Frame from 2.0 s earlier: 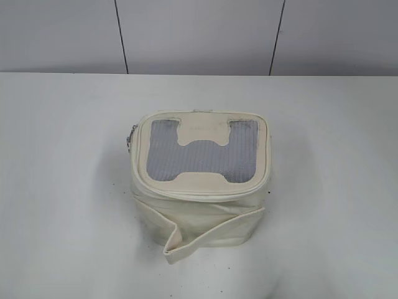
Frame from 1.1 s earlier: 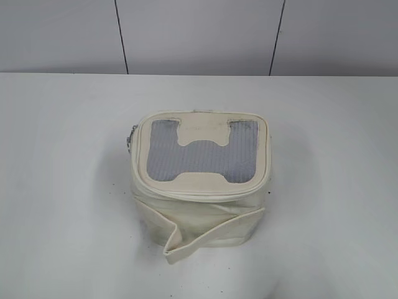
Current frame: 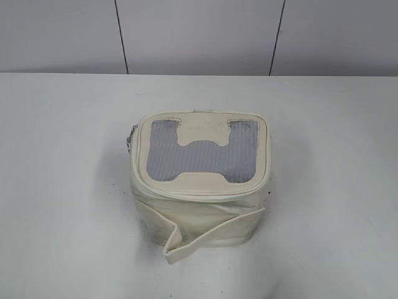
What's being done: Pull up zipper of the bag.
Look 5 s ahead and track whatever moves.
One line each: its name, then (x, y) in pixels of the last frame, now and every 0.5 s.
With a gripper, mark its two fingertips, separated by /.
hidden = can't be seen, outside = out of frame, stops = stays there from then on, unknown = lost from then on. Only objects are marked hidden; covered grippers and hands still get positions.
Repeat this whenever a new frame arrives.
metal ring zipper pull: (131, 138) (131, 138) (131, 138) (131, 138) (131, 138) (130, 138) (128, 136) (128, 136) (128, 136) (128, 136) (123, 142)
robot's left gripper: outside outside (24, 126)/(38, 123) (82, 128)/(97, 126) (89, 126)/(104, 124) (89, 125)/(105, 123) (90, 119)/(106, 119) (105, 133)/(117, 144) (112, 136)/(132, 136) (121, 141)/(125, 141) (114, 149)/(114, 149)
robot's right gripper: outside outside (286, 68)/(307, 52) (200, 75)/(212, 63) (164, 113)/(173, 103) (163, 126)/(169, 119) (167, 125)/(168, 123) (168, 125)/(169, 123) (168, 124)/(169, 123) (168, 125)/(169, 123) (170, 120)/(172, 119)

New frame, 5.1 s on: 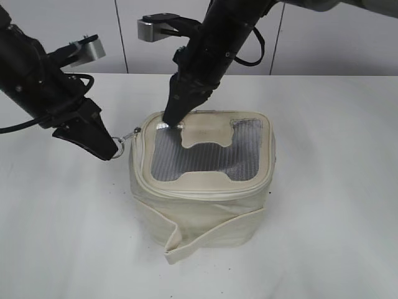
cream bag with mesh lid: (202, 179) (203, 179) (206, 179) stops
metal ring zipper pull: (122, 144) (124, 160) (151, 196) (196, 209) (219, 205) (217, 210) (212, 215) (213, 215) stops
robot's left gripper: (110, 154)/(110, 154) (112, 169)/(112, 169) (140, 212)/(140, 212) (211, 228)/(211, 228) (240, 213)/(240, 213) (234, 217)/(255, 227) (173, 128)/(202, 138) (173, 69)/(195, 81) (225, 85)/(243, 95) (238, 113)/(256, 121) (249, 123)/(252, 124)
robot's right gripper: (171, 120)/(173, 119) (172, 121)/(173, 120) (173, 121)/(174, 119) (170, 121)/(172, 120) (171, 121)/(172, 120) (170, 121)/(176, 118) (184, 98)/(200, 90) (264, 78)/(284, 74) (315, 137)/(338, 136) (314, 154)/(338, 154) (309, 151)/(331, 150)

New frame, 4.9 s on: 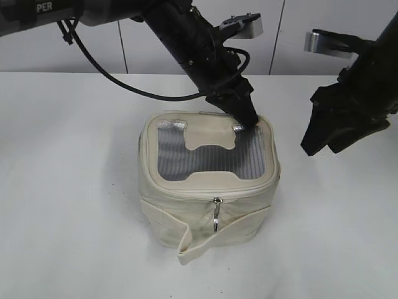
metal ring zipper pull: (216, 215) (214, 217) (213, 217) (213, 217) (213, 217) (213, 217) (213, 218) (213, 219) (211, 219) stops
metal ring zipper pull: hidden hidden hidden hidden hidden (283, 161) (288, 168) (281, 204) hidden hidden hidden
robot's left gripper: (249, 123)/(252, 124) (247, 120)/(250, 121) (247, 120)/(250, 121) (246, 120)/(249, 121) (246, 120)/(249, 121) (246, 120)/(249, 122) (246, 120)/(249, 122) (246, 121)/(249, 122) (246, 120)/(248, 122) (246, 120)/(248, 121) (220, 86)/(234, 94)
robot's right gripper: (309, 150)/(331, 149) (295, 165)/(311, 159) (278, 168)/(290, 160) (260, 156)/(267, 151) (274, 157)/(274, 157) (291, 172)/(291, 172) (295, 185)/(295, 185) (301, 224)/(301, 224) (210, 251)/(210, 250) (199, 244)/(206, 237) (261, 165)/(293, 158)

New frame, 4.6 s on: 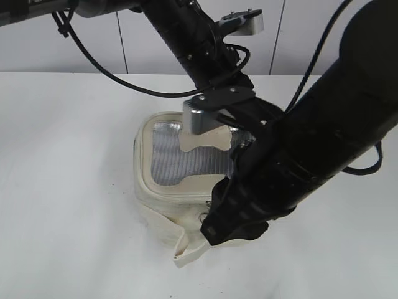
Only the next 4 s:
robot's left gripper: (245, 120)/(248, 122) (202, 72)/(217, 80) outside outside outside stops
robot's right gripper: (208, 237)/(223, 224) (284, 152)/(318, 148) outside outside/(319, 55) outside stops

